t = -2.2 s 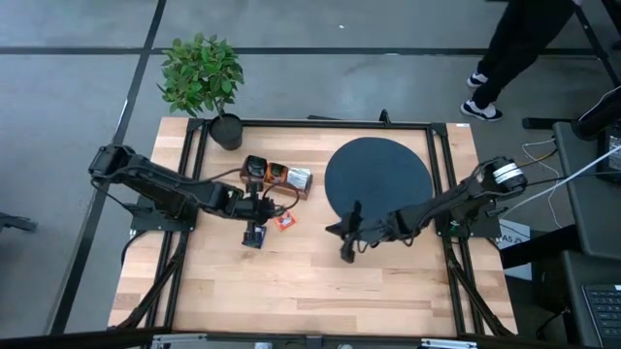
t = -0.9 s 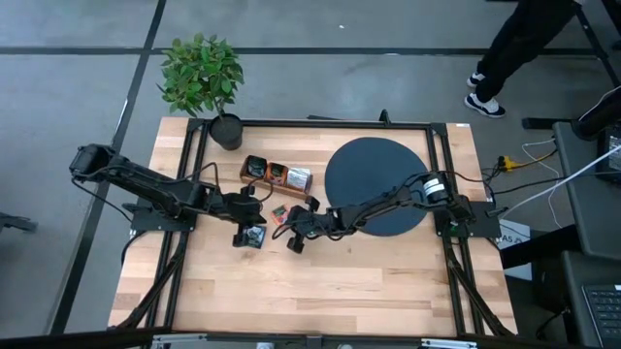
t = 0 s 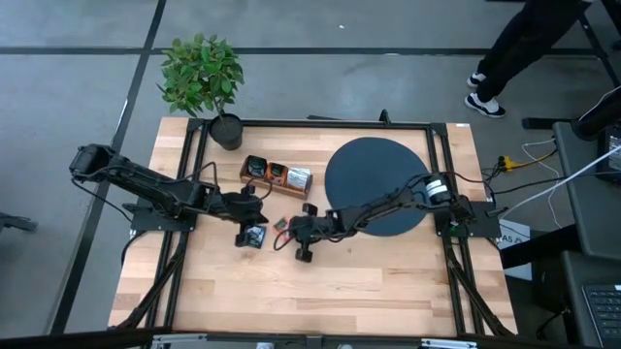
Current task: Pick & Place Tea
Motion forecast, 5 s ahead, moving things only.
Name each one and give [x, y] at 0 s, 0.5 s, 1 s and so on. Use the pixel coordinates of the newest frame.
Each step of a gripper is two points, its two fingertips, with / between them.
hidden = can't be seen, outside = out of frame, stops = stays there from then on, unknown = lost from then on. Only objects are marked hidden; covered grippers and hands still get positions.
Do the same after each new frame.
orange tea packet: [284, 229] [292, 237] [302, 235] [303, 234] [303, 234] [304, 233] [304, 233] [304, 233] [304, 233] [303, 234] [298, 231]
robot's left gripper: [268, 222]/[268, 222] [271, 225]/[271, 225] [276, 226]/[276, 226] [280, 227]/[280, 228] [281, 226]/[281, 226] [282, 220]/[282, 222] [288, 222]/[291, 229] [297, 225]/[301, 232] [300, 229]/[302, 233] [300, 235]/[300, 236] [294, 234]/[294, 234]
robot's right gripper: [294, 239]/[294, 239] [306, 247]/[306, 247] [310, 243]/[310, 243] [312, 247]/[312, 246] [314, 246]/[314, 246] [313, 247]/[313, 247] [313, 247]/[313, 247] [313, 247]/[313, 247] [313, 247]/[313, 247] [313, 247]/[313, 247] [318, 246]/[318, 245]

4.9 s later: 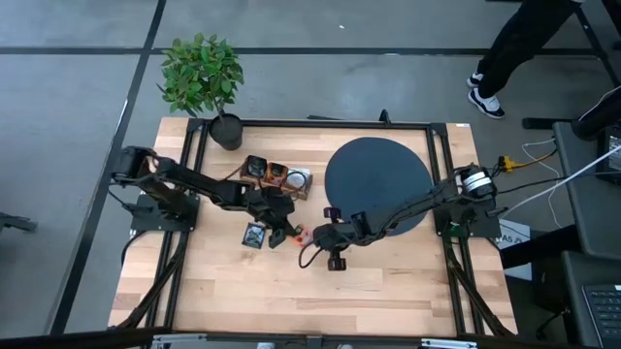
orange tea packet: [302, 236] [283, 211] [275, 182] [276, 175] [277, 175] [278, 175] hidden hidden [277, 173] stops
dark blue tea packet: [254, 236] [254, 236] [254, 236] [254, 236] [254, 236] [254, 236] [254, 236] [254, 236] [254, 236] [258, 238] [267, 242]
robot's left gripper: [297, 235]/[297, 235] [274, 212]/[274, 212] [265, 182]/[265, 183] [266, 177]/[266, 177] [268, 177]/[268, 177] [272, 175]/[272, 176] [273, 172]/[271, 177] [270, 184]/[270, 184] [259, 212]/[259, 212] [245, 226]/[245, 226] [250, 239]/[250, 239]

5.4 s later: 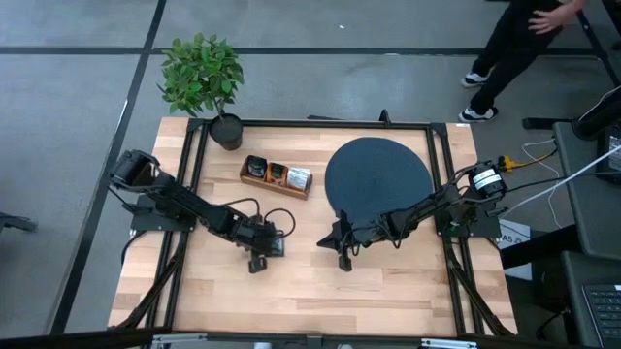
dark blue tea packet: [274, 246] [283, 246] [288, 246] [287, 246] [287, 246] [287, 246] [288, 245] [291, 246] [294, 246] stops
robot's left gripper: [269, 251]/[269, 251] [292, 251]/[292, 251] [280, 245]/[280, 245] [279, 238]/[279, 238] [278, 241]/[278, 241] [280, 241]/[280, 241] [281, 241]/[281, 241] [282, 242]/[282, 242] [285, 240]/[285, 240] [286, 240]/[286, 240] [290, 242]/[290, 242]

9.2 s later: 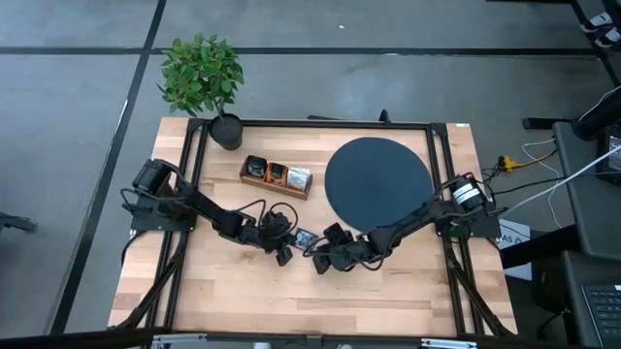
dark blue tea packet: [305, 241] [309, 241] [310, 241] [308, 239] [313, 244] [314, 247] [313, 246] [312, 245] [310, 243] [301, 226] [288, 206]
robot's left gripper: [296, 239]/[296, 239] [300, 241]/[301, 241] [302, 242]/[302, 242] [304, 244]/[304, 245] [308, 237]/[308, 246] [311, 231]/[310, 245] [313, 235]/[312, 248] [316, 233]/[316, 246] [316, 234]/[316, 239] [313, 239]/[313, 239] [293, 204]/[293, 204]
robot's right gripper: [312, 252]/[317, 249] [311, 254]/[317, 249] [311, 252]/[315, 249] [313, 247]/[313, 247] [324, 248]/[324, 248] [324, 249]/[324, 249] [322, 248]/[322, 248] [318, 245]/[318, 245] [318, 243]/[318, 243] [318, 243]/[319, 237] [326, 234]/[327, 225]

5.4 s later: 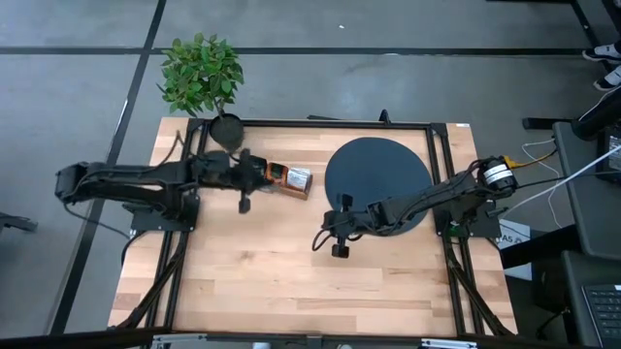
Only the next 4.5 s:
dark blue tea packet: [266, 180] [258, 172] stops
robot's left gripper: [274, 186]/[274, 186] [261, 169]/[261, 169] [254, 165]/[254, 165] [255, 165]/[255, 165] [259, 164]/[259, 164] [259, 165]/[259, 165] [258, 161]/[259, 165] [255, 152]/[256, 157] [255, 157]/[255, 157] [258, 169]/[258, 169]
robot's right gripper: [323, 228]/[323, 228] [319, 229]/[319, 228] [317, 229]/[317, 228] [314, 228]/[314, 228] [313, 229]/[313, 228] [313, 228]/[313, 228] [313, 228]/[313, 228] [314, 226]/[314, 226] [325, 207]/[325, 206] [361, 190]/[361, 189]

